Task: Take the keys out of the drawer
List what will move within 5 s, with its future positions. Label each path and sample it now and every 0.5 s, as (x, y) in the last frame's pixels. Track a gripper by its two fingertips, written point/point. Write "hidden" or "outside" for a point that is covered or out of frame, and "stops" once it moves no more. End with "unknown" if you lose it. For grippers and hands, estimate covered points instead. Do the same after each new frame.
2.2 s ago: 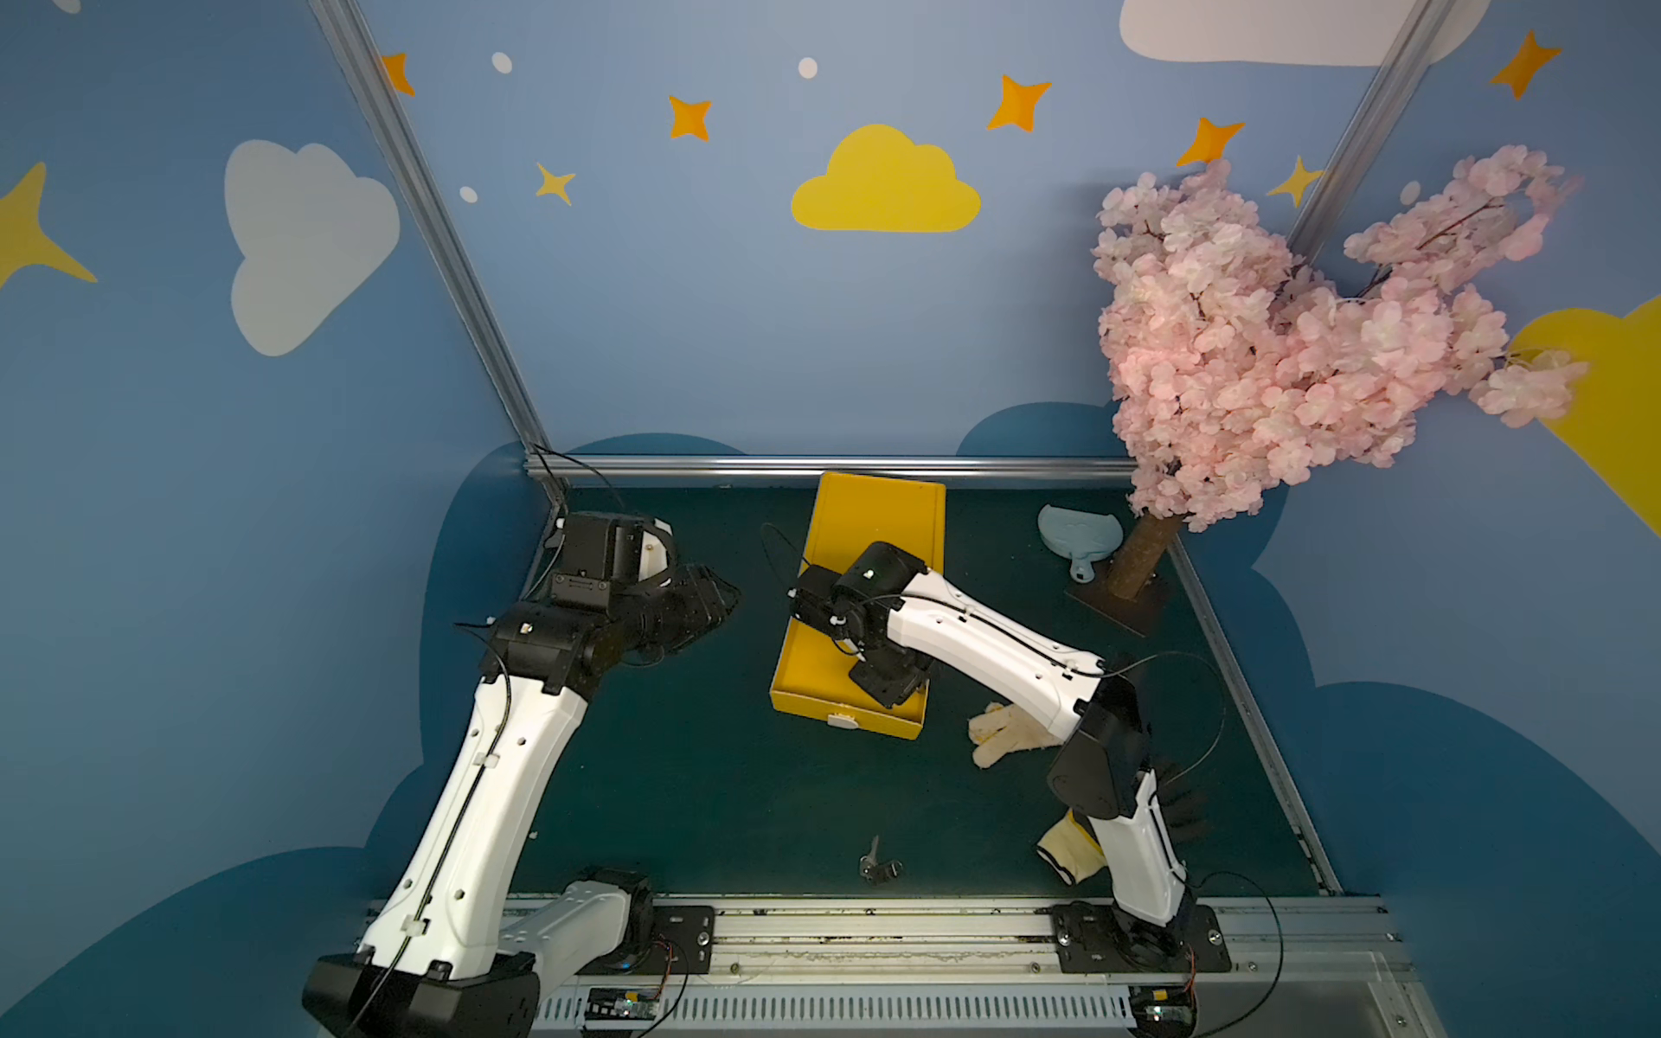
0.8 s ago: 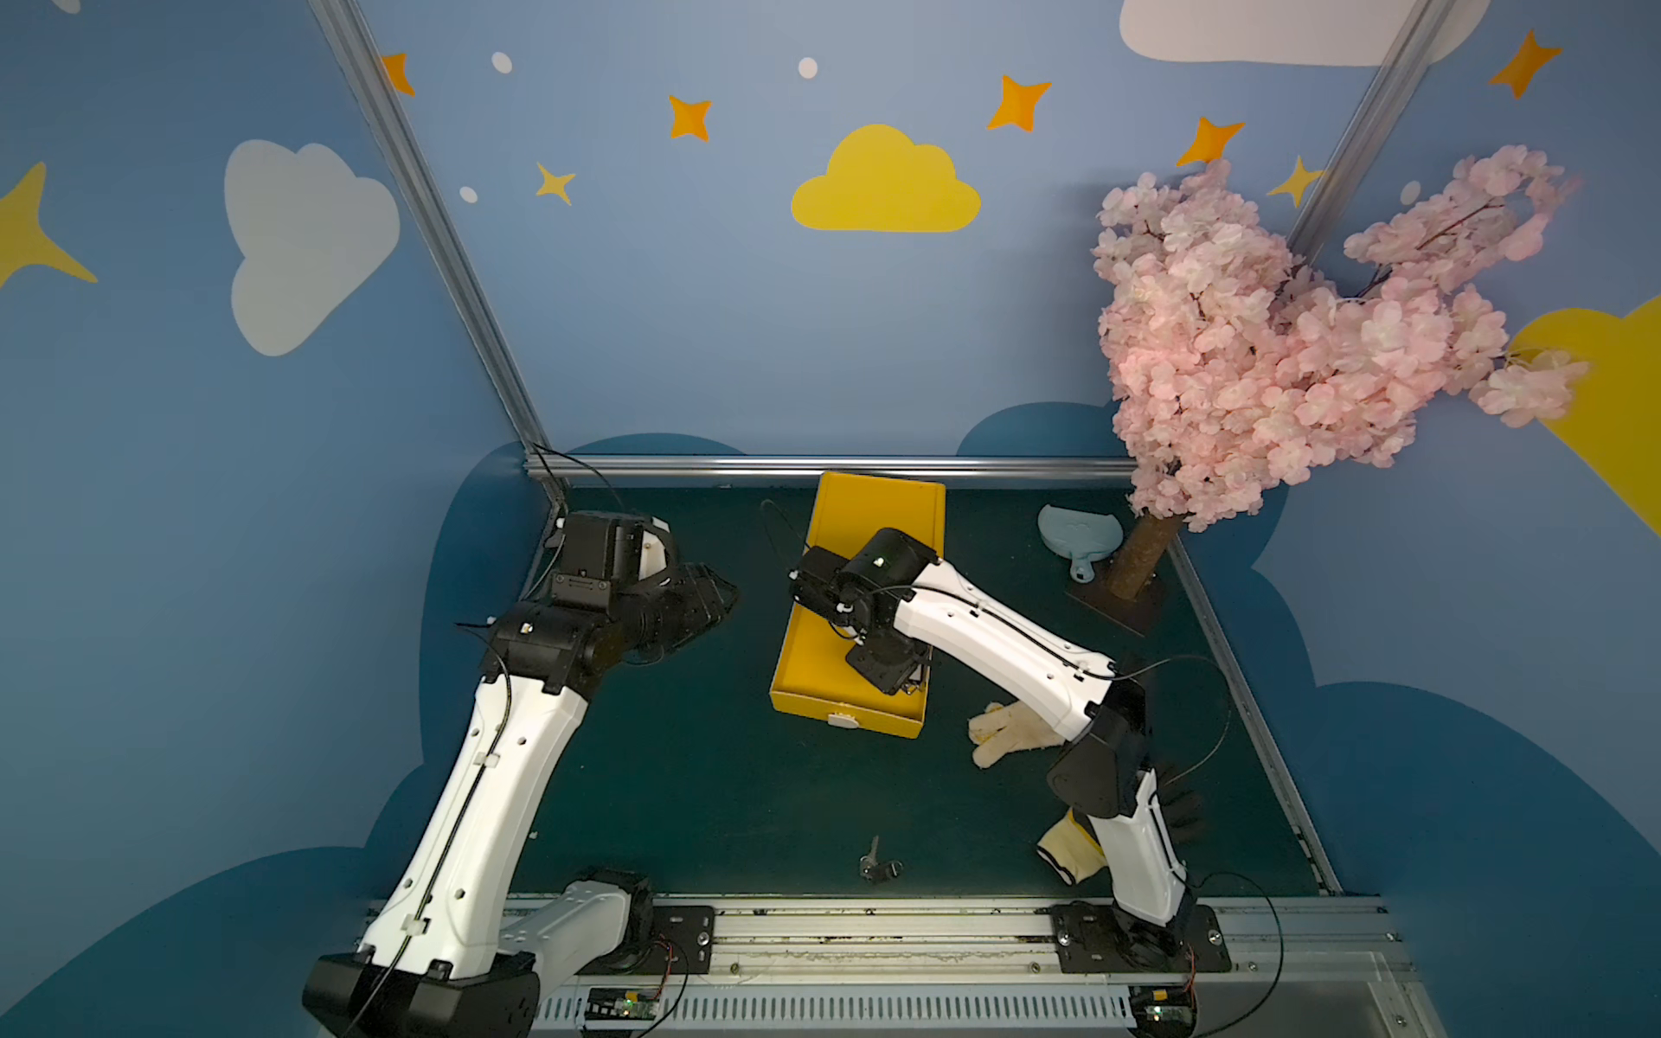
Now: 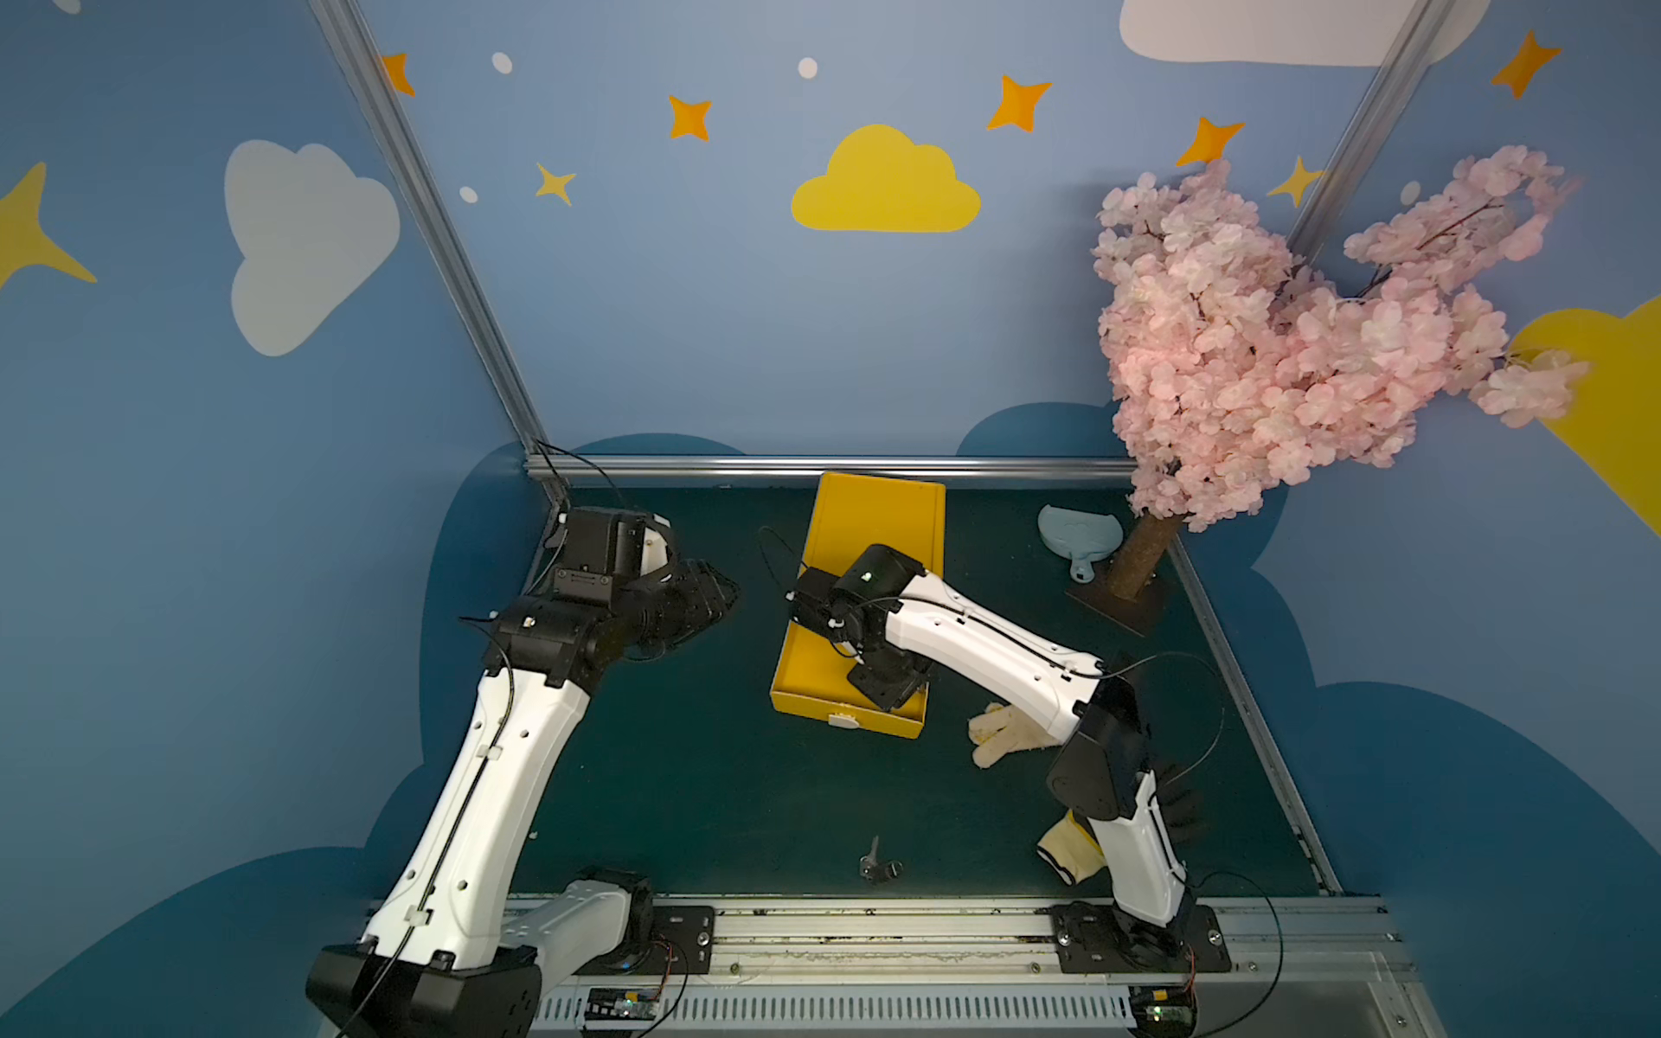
robot's left gripper: (707, 609)/(737, 592) (706, 608)/(736, 591) (708, 606)/(738, 589) (707, 602)/(738, 584) (722, 559)/(754, 562) (887, 628)/(884, 668) (925, 638)/(916, 668) (926, 657)/(916, 681) (923, 665)/(917, 680) (921, 675)/(921, 675) (925, 644)/(925, 644)
robot's right gripper: (907, 691)/(915, 681) (918, 690)/(921, 686) (919, 677)/(920, 677) (917, 650)/(917, 649) (898, 634)/(906, 628) (1038, 676)/(1050, 674) (1039, 702)/(1050, 701) (1035, 695)/(1045, 693) stops

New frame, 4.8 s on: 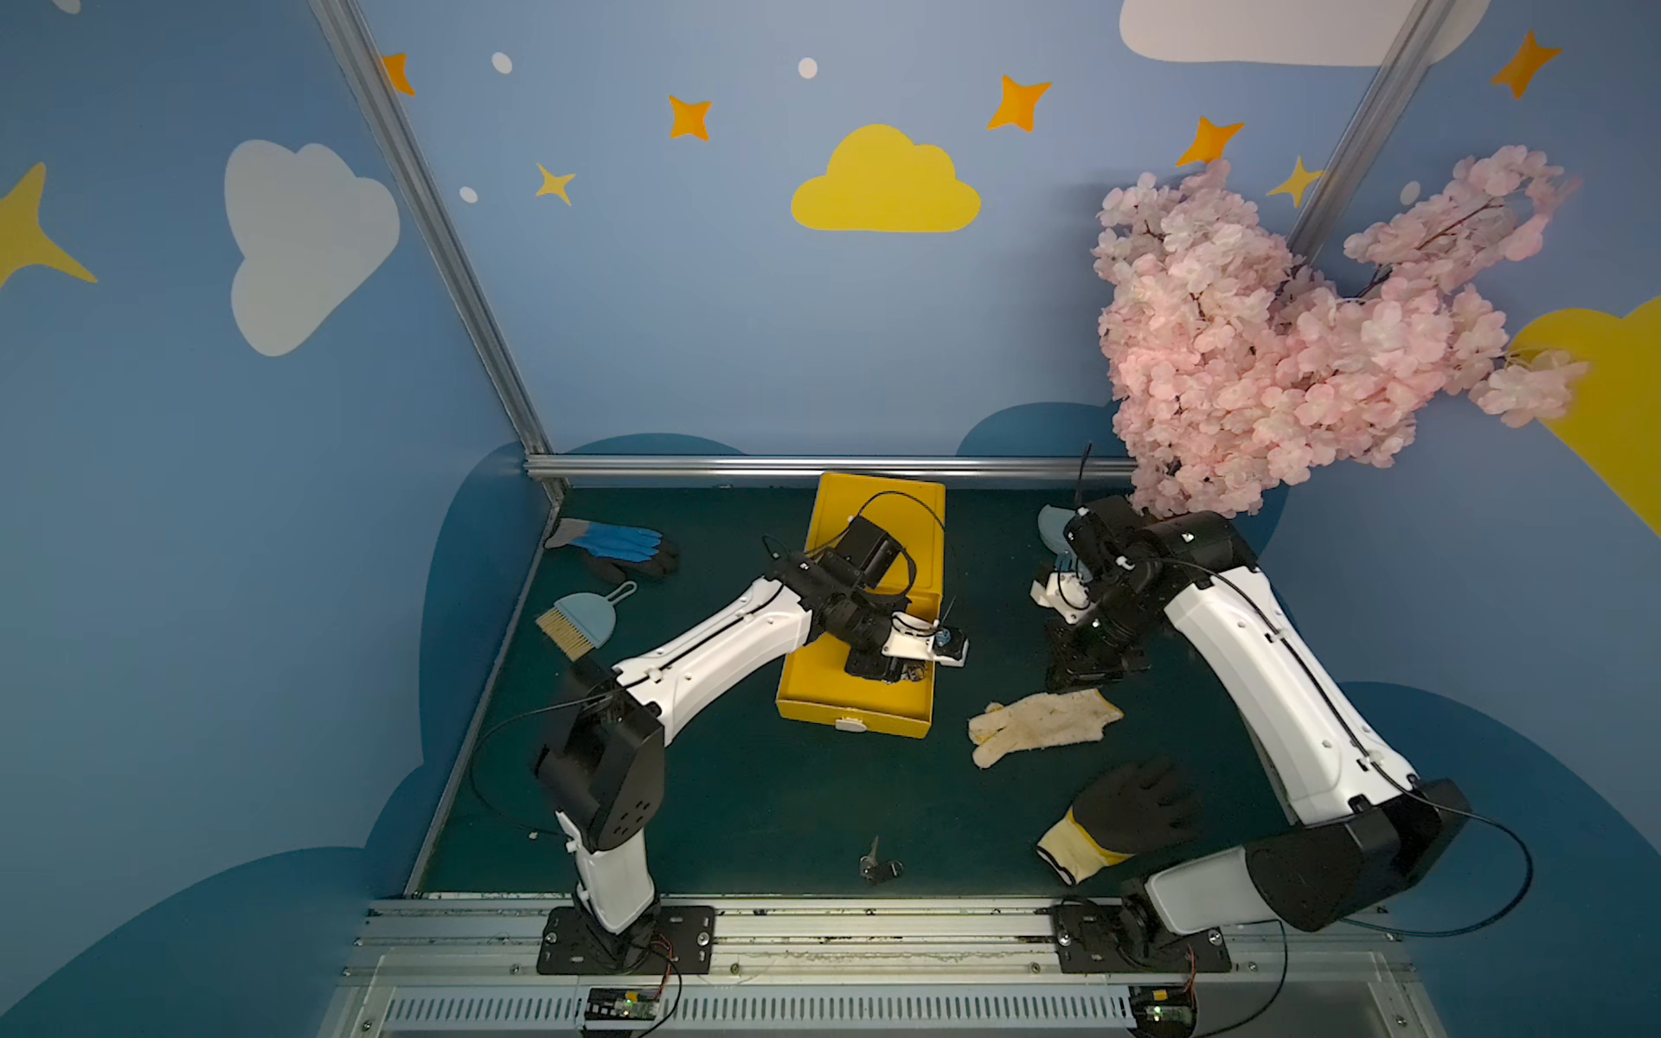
yellow drawer: (859, 657) (859, 657) (859, 657) (859, 657) (859, 657) (859, 657) (859, 657) (859, 657) (859, 657) (870, 612) (874, 569)
key with black and white tag: (911, 672) (877, 651) (841, 644) (739, 650) (693, 703) hidden (731, 789) stops
robot's left gripper: (921, 662)/(921, 662) (920, 626)/(920, 627) (886, 585)/(886, 586) (721, 589)/(721, 590) (693, 715)/(693, 715) (697, 763)/(698, 762) (701, 776)/(729, 763) (752, 772)/(764, 768) (821, 731)/(832, 731) (849, 653)/(863, 655) (872, 591)/(885, 591)
robot's right gripper: (1046, 686)/(1054, 686) (1038, 678)/(1042, 678) (1003, 651)/(1003, 651) (946, 611)/(946, 611) (913, 639)/(913, 639) (899, 633)/(902, 632) (876, 552)/(889, 553) (877, 528)/(888, 530) (872, 546)/(881, 547) stops

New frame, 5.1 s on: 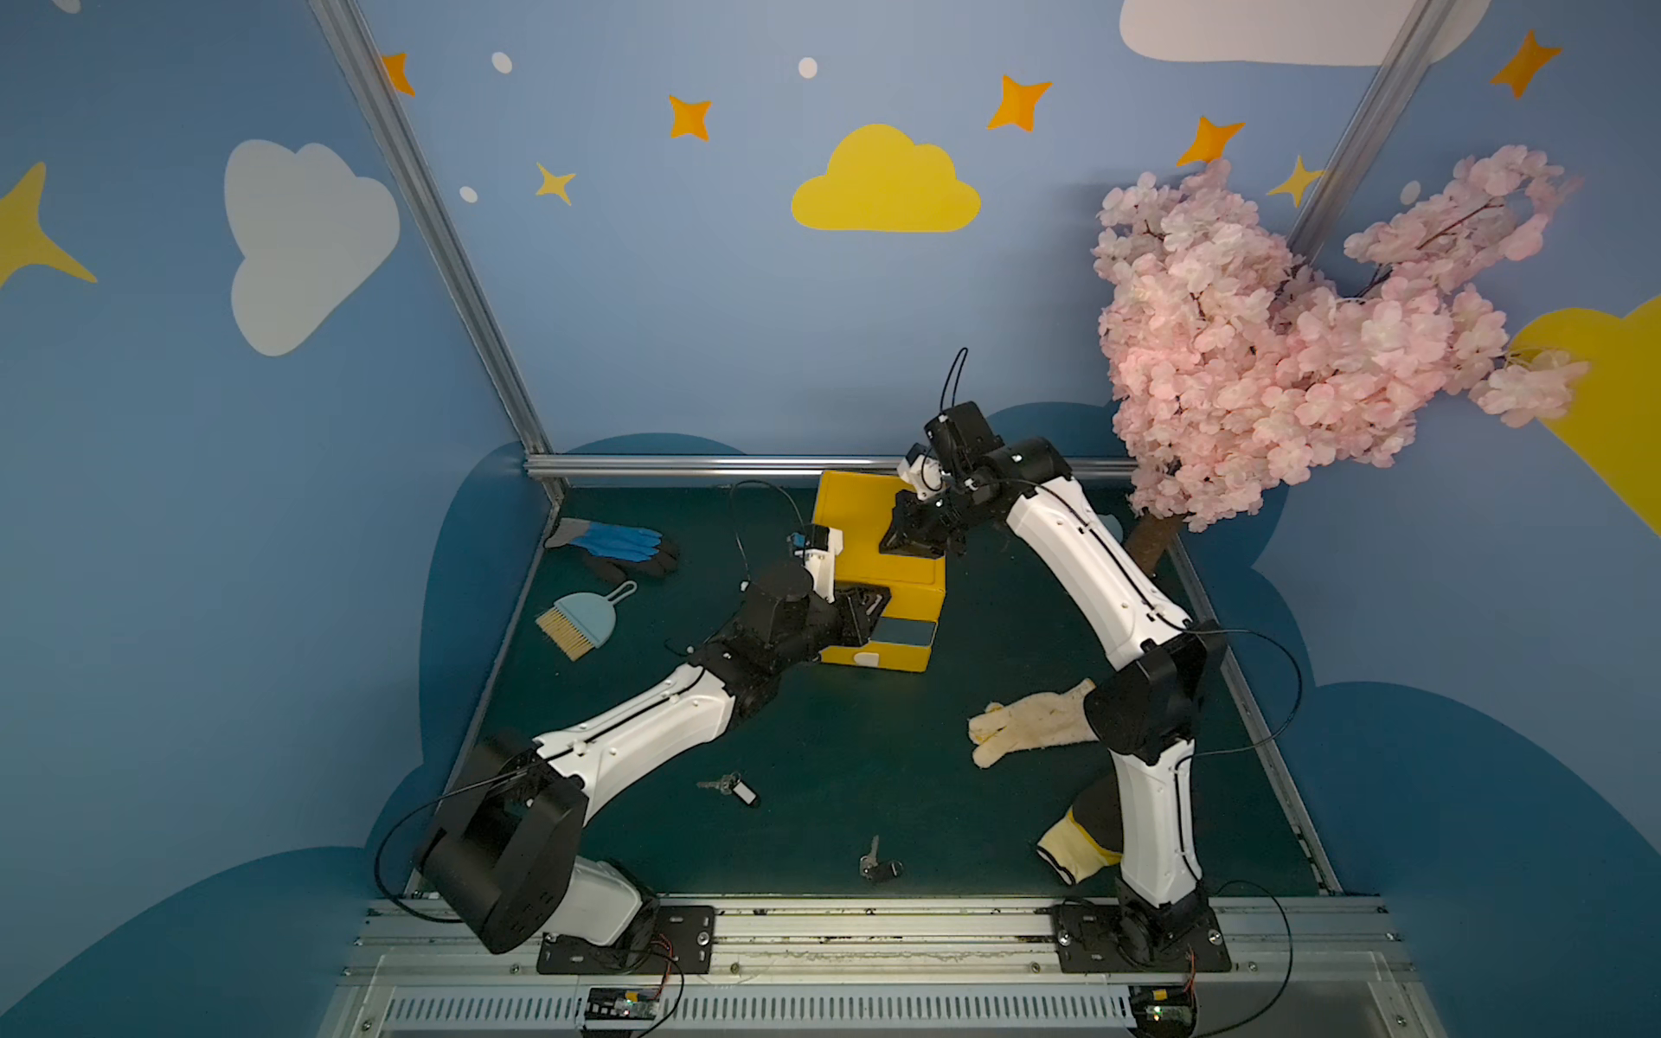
blue drawer: (872, 594) (872, 594) (872, 594) (872, 594) (872, 594) (872, 594) (872, 594) (872, 594) (871, 599) (868, 625) (862, 647)
robot's left gripper: (875, 591)/(888, 591) (833, 602)/(850, 600) (831, 662)/(846, 648) (862, 644)/(870, 634) (862, 643)/(871, 633) (872, 633)/(877, 627) (868, 642)/(878, 630) (865, 640)/(870, 633) (864, 642)/(864, 642) (864, 686)/(864, 686) (848, 711)/(848, 711)

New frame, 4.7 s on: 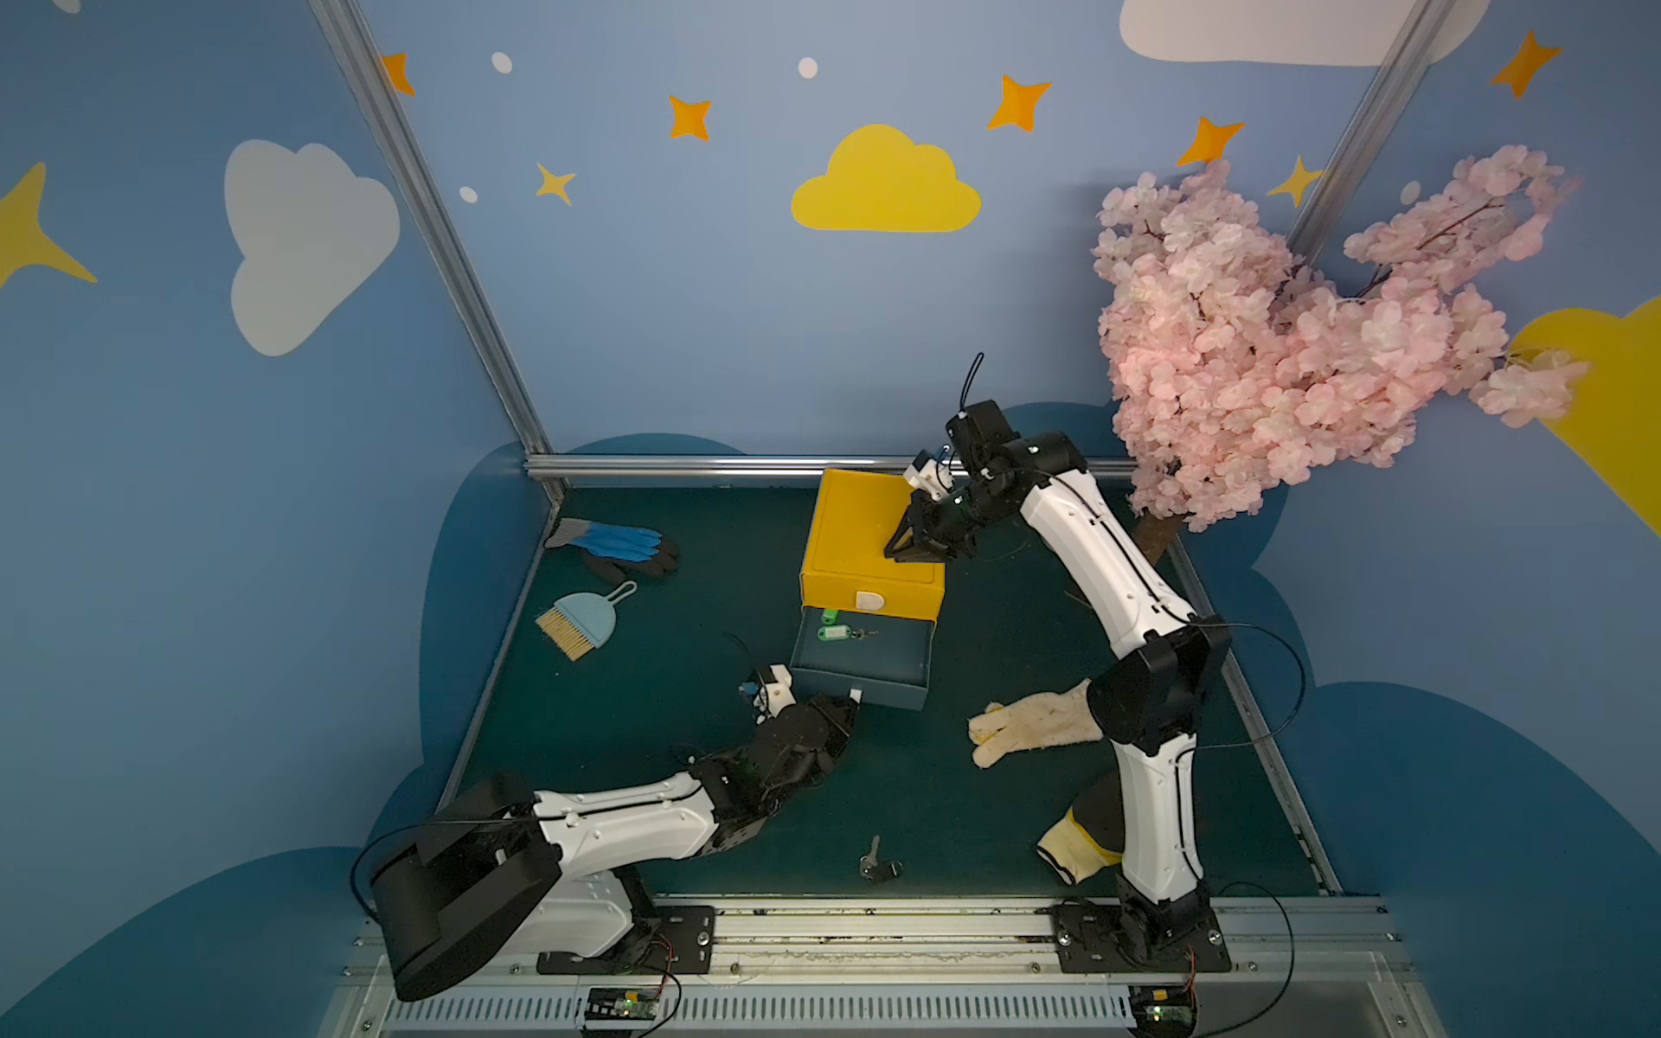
blue drawer: (864, 641) (860, 652) (857, 660) (859, 666) (857, 669) (854, 676) stops
key with pale green tag: (843, 633) (839, 642) (836, 650) (836, 658) (834, 663) (831, 668) (830, 671) (830, 675) (829, 687) (823, 708) (812, 724)
key with bright green tag: (833, 612) (831, 619) (828, 624) (828, 632) (826, 637) (823, 643) (823, 647) (823, 652) (821, 665) (814, 692) (807, 719)
robot's left gripper: (854, 705)/(854, 705) (845, 715)/(845, 715) (843, 724)/(843, 724) (848, 730)/(848, 730) (845, 733)/(846, 732) (840, 739)/(840, 739) (840, 745)/(840, 745) (840, 748)/(842, 747) (803, 733)/(819, 722) (733, 683)/(753, 670) (724, 695)/(745, 681)
robot's right gripper: (884, 552)/(894, 556) (881, 541)/(892, 545) (874, 545)/(884, 549) (868, 539)/(878, 543) (863, 538)/(872, 542) (863, 538)/(873, 542) (862, 538)/(872, 543) (861, 538)/(871, 543) (859, 526)/(869, 531) (839, 567)/(853, 560) (822, 667)/(835, 656)

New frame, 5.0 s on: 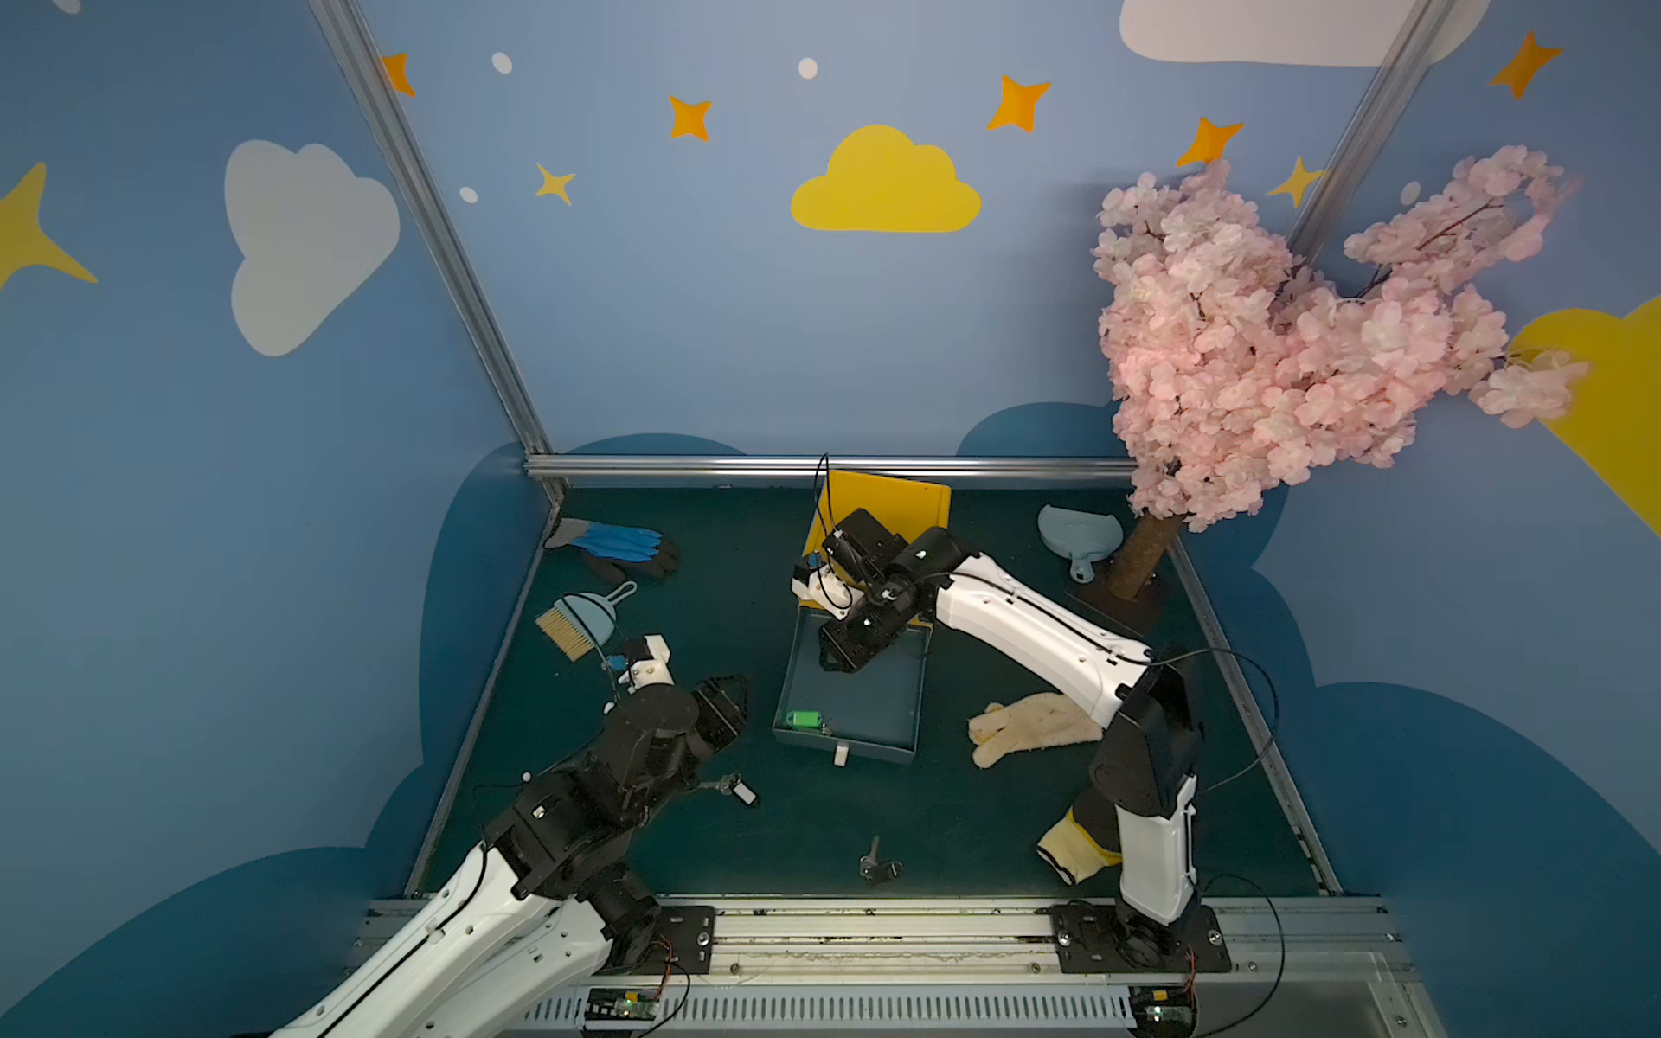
key with pale green tag: (812, 724) (812, 724) (812, 724) (822, 727) (828, 729) hidden hidden hidden (833, 695) (835, 688) (842, 667)
key with bright green tag: (807, 719) (807, 719) (805, 721) (812, 723) (819, 724) hidden hidden hidden (838, 698) stops
robot's left gripper: (724, 695)/(745, 681) (712, 695)/(733, 680) (716, 695)/(735, 680) (720, 696)/(739, 681) (718, 697)/(737, 682) (723, 721)/(738, 706) (763, 787)/(770, 774) (801, 769)/(809, 754) (792, 746)/(799, 731) (781, 736)/(788, 721) (780, 728)/(787, 713)
robot's right gripper: (822, 667)/(835, 656) (805, 722)/(818, 708) (813, 737)/(824, 724) (832, 705)/(833, 705) (828, 718)/(838, 702) (822, 746)/(829, 727) (821, 747)/(826, 727) (819, 737)/(824, 717) (821, 706)/(824, 696) (838, 672)/(838, 672) (839, 663)/(839, 662)

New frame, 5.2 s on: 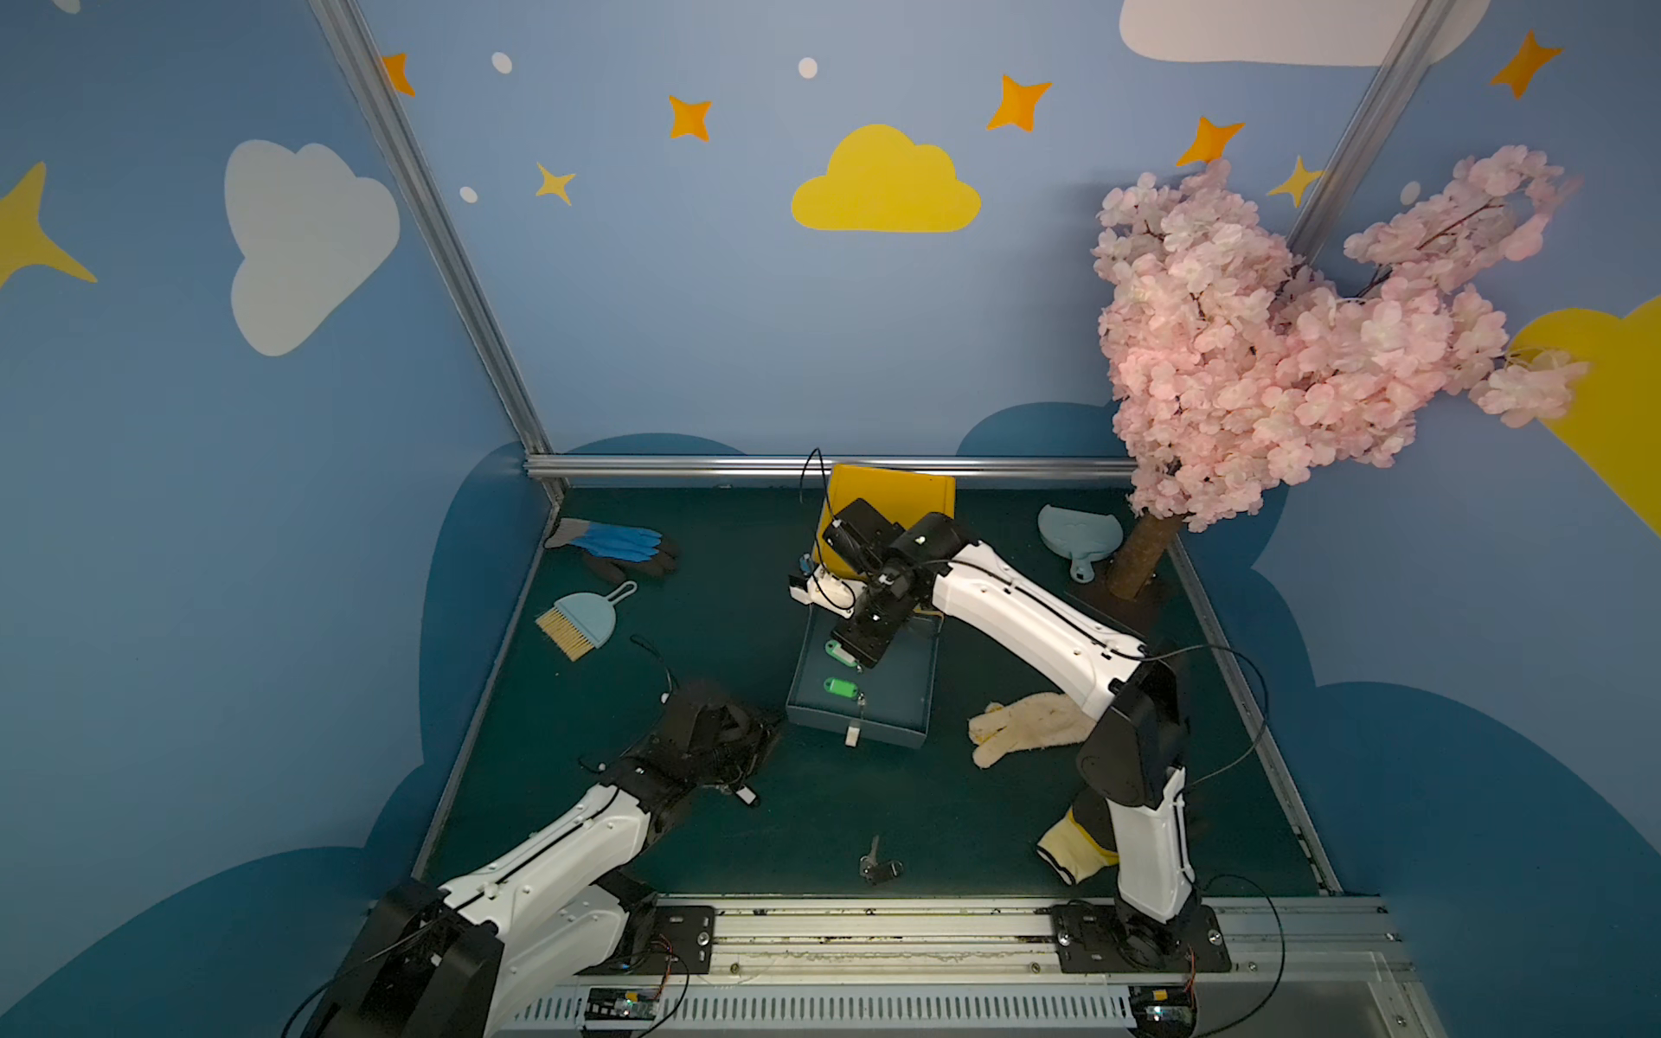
key with pale green tag: (846, 657) (887, 663) (952, 766) (940, 795) stops
robot's right gripper: (845, 650)/(845, 650) (874, 638)/(874, 638) (967, 774)/(968, 774) (959, 783)/(971, 776) (881, 699)/(898, 689) (857, 717)/(872, 707) (853, 722)/(866, 712) (861, 706)/(861, 706) (864, 691)/(865, 691) (862, 686)/(862, 686) (863, 666)/(863, 666)

